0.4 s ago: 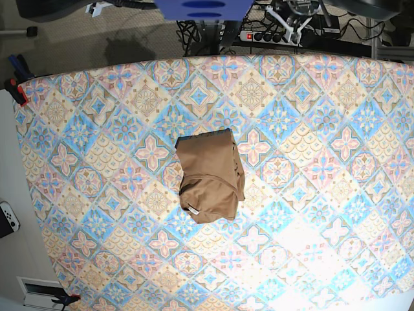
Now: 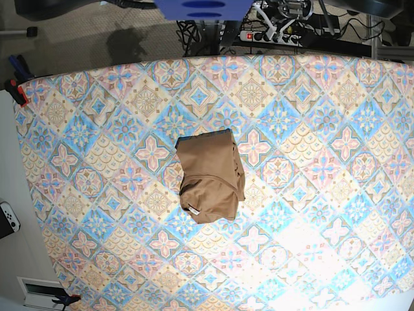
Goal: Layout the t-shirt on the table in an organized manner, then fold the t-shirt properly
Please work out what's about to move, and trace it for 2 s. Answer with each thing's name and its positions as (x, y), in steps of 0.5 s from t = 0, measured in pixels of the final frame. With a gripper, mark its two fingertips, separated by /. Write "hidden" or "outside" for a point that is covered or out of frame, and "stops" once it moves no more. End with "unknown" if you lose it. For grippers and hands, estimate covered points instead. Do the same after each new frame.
robot's left gripper: (265, 20)/(265, 20) (258, 13)/(258, 13) (272, 27)/(272, 27) (272, 35)/(272, 35) unknown
robot's right gripper: outside (130, 7)/(130, 7) (97, 13)/(97, 13) outside unknown

